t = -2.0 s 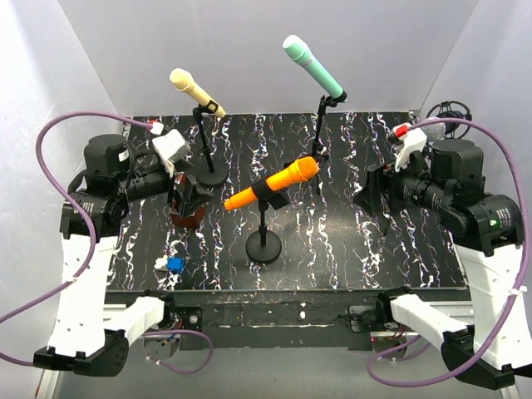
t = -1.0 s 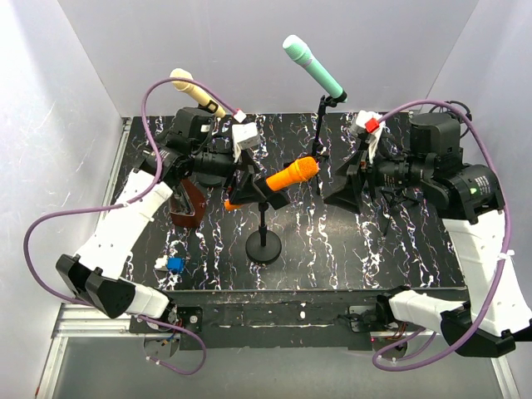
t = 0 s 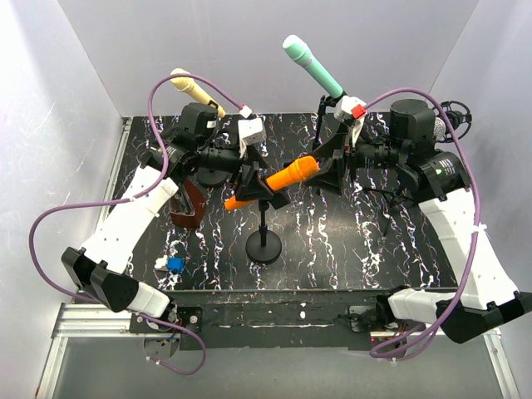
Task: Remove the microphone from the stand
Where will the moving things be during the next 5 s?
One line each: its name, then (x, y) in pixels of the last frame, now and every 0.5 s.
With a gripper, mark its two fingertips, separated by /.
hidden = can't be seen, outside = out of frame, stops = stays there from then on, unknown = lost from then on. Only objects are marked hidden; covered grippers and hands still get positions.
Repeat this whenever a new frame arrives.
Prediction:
orange microphone: (274, 181) (274, 181) (276, 181) (279, 178) (272, 185) (270, 188) (269, 187) (269, 184) (279, 163) (280, 125) (267, 109)
black round-base microphone stand: (266, 222) (267, 222) (267, 222) (272, 220) (273, 222) (273, 224) (272, 224) (271, 223) (274, 219) (276, 216) (278, 216)
robot's left gripper: (268, 167)/(274, 195) (282, 152)/(288, 180) (296, 159)/(300, 185) (307, 163)/(308, 177) (300, 174)/(297, 190) (299, 176)/(294, 193) (298, 174)/(293, 192) (295, 171)/(292, 189) (298, 150)/(296, 169) (298, 120)/(300, 141) (270, 65)/(281, 90)
robot's right gripper: (303, 180)/(311, 154) (305, 186)/(314, 160) (305, 189)/(314, 165) (308, 214)/(314, 187) (294, 208)/(295, 180) (279, 213)/(277, 186) (275, 209)/(275, 186) (274, 204)/(274, 198) (277, 203)/(278, 189) (279, 202)/(281, 186) (281, 206)/(284, 187)

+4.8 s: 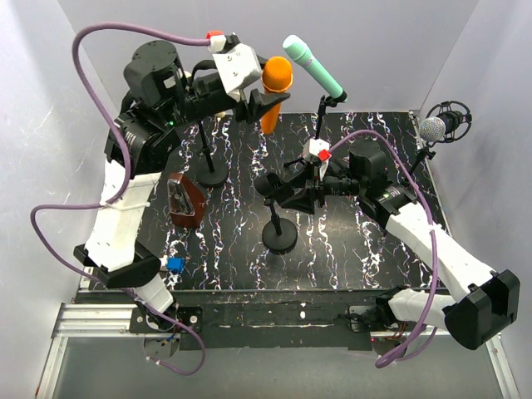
orange microphone: (274, 91) (253, 146) (231, 201) (211, 241) (209, 247) (211, 249) stops
black round-base microphone stand: (276, 215) (282, 217) (289, 218) stops
robot's left gripper: (281, 68)/(291, 92) (242, 108)/(253, 128) (236, 177)/(244, 193) (221, 215)/(231, 227) (206, 217)/(220, 224) (212, 229)/(224, 235) (208, 224)/(230, 235) (235, 183)/(253, 208) (255, 180)/(265, 211) (260, 173)/(269, 205) (261, 173)/(271, 204)
robot's right gripper: (280, 203)/(282, 187) (287, 213)/(291, 189) (292, 205)/(300, 179) (302, 197)/(311, 167) (308, 195)/(318, 163) (311, 196)/(322, 163) (314, 200)/(325, 166) (309, 202)/(320, 171) (295, 200)/(304, 174) (292, 198)/(297, 183) (296, 208)/(294, 190)

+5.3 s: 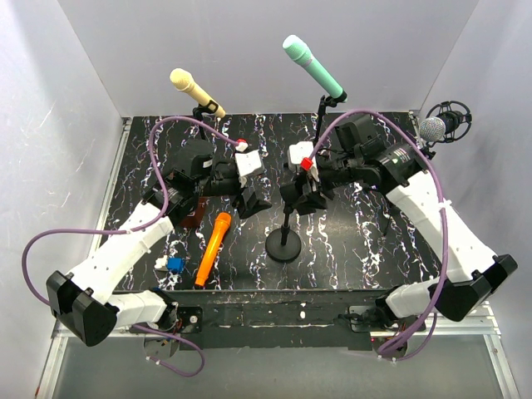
black round-base microphone stand: (288, 222) (288, 220) (288, 220) (289, 219) (288, 209) (287, 203) (288, 203) (288, 203) (288, 203) (288, 203) (281, 204)
robot's left gripper: (263, 174)/(272, 205) (277, 175)/(282, 207) (297, 168)/(297, 200) (304, 175)/(304, 190) (298, 162)/(301, 177) (290, 149)/(301, 181) (269, 156)/(283, 190) (266, 190)/(280, 215) (279, 202)/(289, 221) (287, 205)/(291, 213) (276, 207)/(279, 213)
robot's right gripper: (291, 206)/(289, 187) (309, 215)/(310, 181) (321, 214)/(331, 189) (323, 215)/(334, 192) (317, 205)/(328, 183) (313, 197)/(323, 175) (303, 182)/(312, 159) (291, 175)/(298, 150) (288, 178)/(292, 161) (288, 180)/(291, 167) (297, 180)/(303, 171)

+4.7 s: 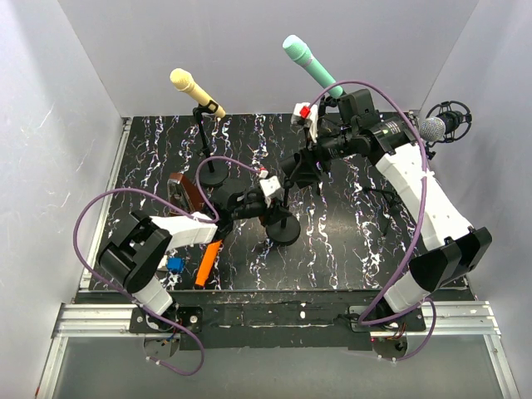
black round-base microphone stand: (288, 203) (276, 204) (276, 209) (275, 213) (275, 217) (278, 219) (279, 218) (278, 218) (278, 218) (287, 217) (291, 209)
robot's left gripper: (288, 207)/(291, 212) (269, 205)/(273, 212) (261, 195)/(273, 215) (274, 222)/(274, 229) (269, 215)/(272, 222) (269, 194)/(275, 213) (279, 217)/(279, 229) (273, 212)/(276, 219) (271, 201)/(283, 222) (278, 218)/(279, 235) (291, 218)/(292, 223)
robot's right gripper: (290, 178)/(293, 166) (301, 187)/(308, 181) (308, 192)/(313, 186) (316, 213)/(318, 200) (311, 203)/(318, 199) (314, 207)/(320, 198) (314, 203)/(318, 193) (310, 195)/(317, 191) (313, 198)/(320, 195) (319, 201)/(325, 190) (319, 192)/(326, 183)

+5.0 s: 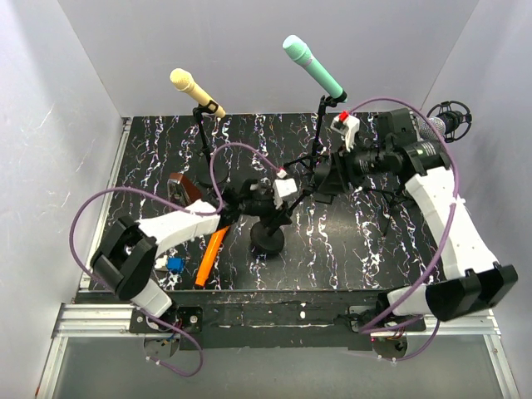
black round-base microphone stand: (292, 209) (289, 212) (286, 216) (290, 207) (289, 209) (299, 206) (304, 207) (309, 209) (310, 212) (309, 216) (309, 221)
robot's left gripper: (290, 216)/(292, 222) (275, 196)/(288, 217) (286, 219)/(287, 224) (286, 200)/(295, 212) (283, 204)/(288, 216) (299, 203)/(302, 208) (280, 191)/(295, 209) (247, 168)/(264, 184) (249, 170)/(266, 186) (254, 173)/(269, 189) (288, 183)/(295, 206)
robot's right gripper: (318, 190)/(325, 183) (315, 191)/(323, 187) (319, 203)/(325, 193) (319, 192)/(329, 190) (318, 198)/(325, 189) (319, 180)/(328, 175) (320, 183)/(331, 176) (309, 191)/(319, 181) (310, 197)/(319, 186) (311, 215)/(319, 205) (308, 196)/(322, 176)

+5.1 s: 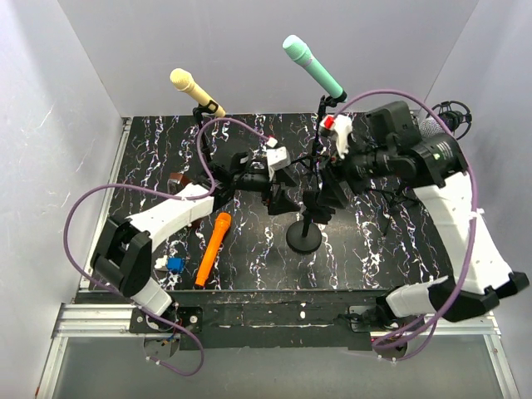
black round-base microphone stand: (309, 222) (294, 211) (279, 200) (249, 185) (200, 184) (164, 213) (136, 221) stops
robot's left gripper: (297, 186)/(301, 209) (325, 195)/(324, 213) (312, 188)/(314, 202) (248, 145)/(259, 157) (188, 145)/(202, 155) (151, 178)/(167, 184) (114, 183)/(131, 182) (105, 187)/(131, 181) (105, 136)/(145, 139) (214, 130)/(230, 153) (263, 146)/(272, 172)
robot's right gripper: (317, 201)/(331, 180) (333, 214)/(349, 195) (342, 209)/(360, 190) (335, 196)/(352, 179) (325, 183)/(341, 168) (314, 175)/(328, 162) (309, 175)/(321, 162) (314, 181)/(326, 167) (316, 152)/(331, 136) (324, 98)/(348, 79) (333, 92)/(353, 71)

